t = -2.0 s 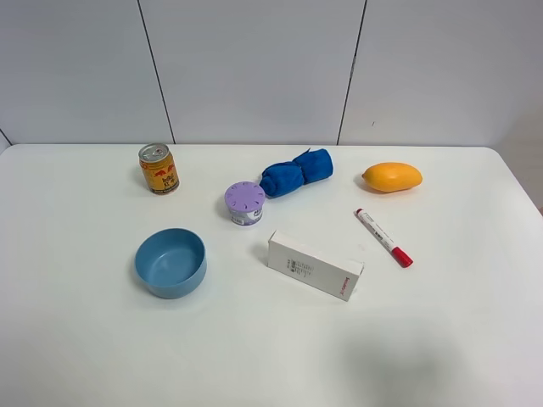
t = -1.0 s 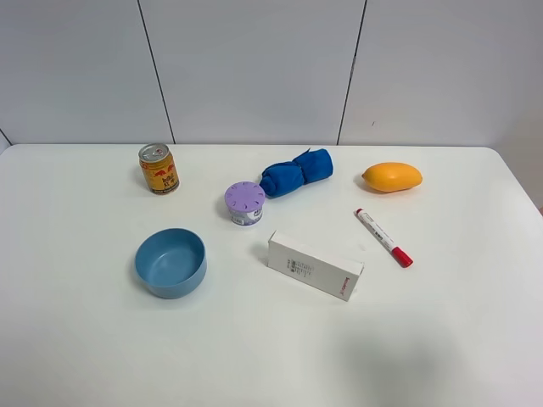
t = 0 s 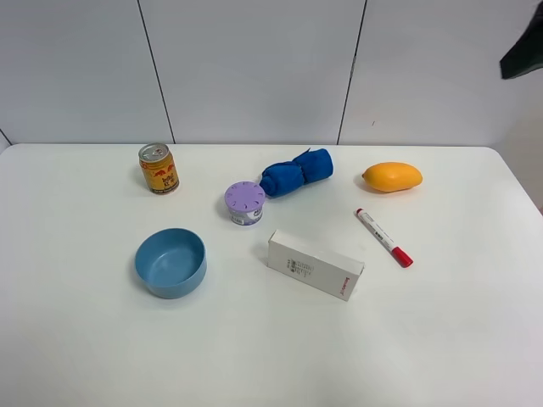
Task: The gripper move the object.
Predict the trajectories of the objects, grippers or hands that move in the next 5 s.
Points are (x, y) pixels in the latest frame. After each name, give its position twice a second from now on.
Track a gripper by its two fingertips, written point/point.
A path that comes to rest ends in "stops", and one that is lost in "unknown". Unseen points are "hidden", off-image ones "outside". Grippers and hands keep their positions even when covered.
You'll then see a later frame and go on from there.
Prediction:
white marker with red cap: (384, 237) (384, 237) (384, 237) (384, 237) (384, 237) (384, 237) (384, 233) (386, 190) (297, 134) (173, 128) (176, 152)
black robot gripper: (504, 77)/(541, 56) (380, 165)/(435, 147) (373, 207)/(420, 187) (367, 233)/(408, 211) (358, 237)/(398, 216) (359, 237)/(393, 219) (370, 229)/(383, 221) (370, 183)/(381, 177) (277, 124)/(289, 117) (155, 124)/(169, 117) (157, 151)/(167, 142)

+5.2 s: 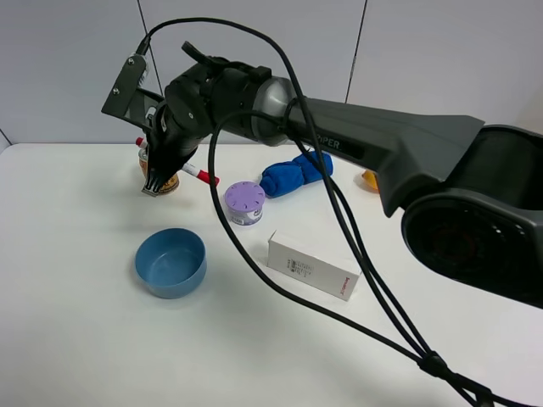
white marker with red cap: (177, 161) (176, 173) (175, 184) (176, 197) (178, 210) (180, 221) stops
black robot gripper: (158, 161)/(166, 152) (157, 171)/(166, 163) (157, 182)/(166, 174) (154, 195)/(165, 184) (148, 211)/(163, 194) (146, 220)/(164, 198) (161, 195)/(176, 176) (175, 170)/(188, 155) (230, 101)/(279, 69) (360, 47)/(429, 17) (486, 82)/(525, 64)

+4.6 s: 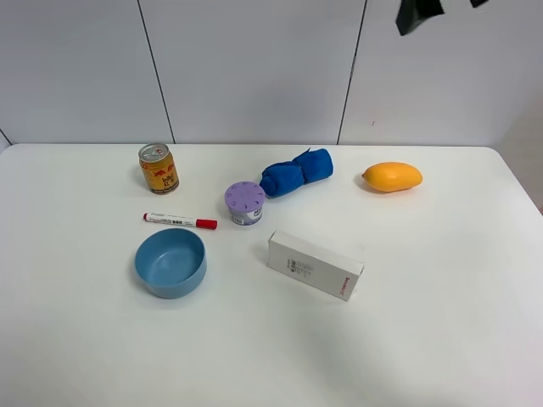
black robot gripper: (402, 34)/(474, 7) (513, 98)/(541, 83) outside outside outside outside outside outside outside outside outside

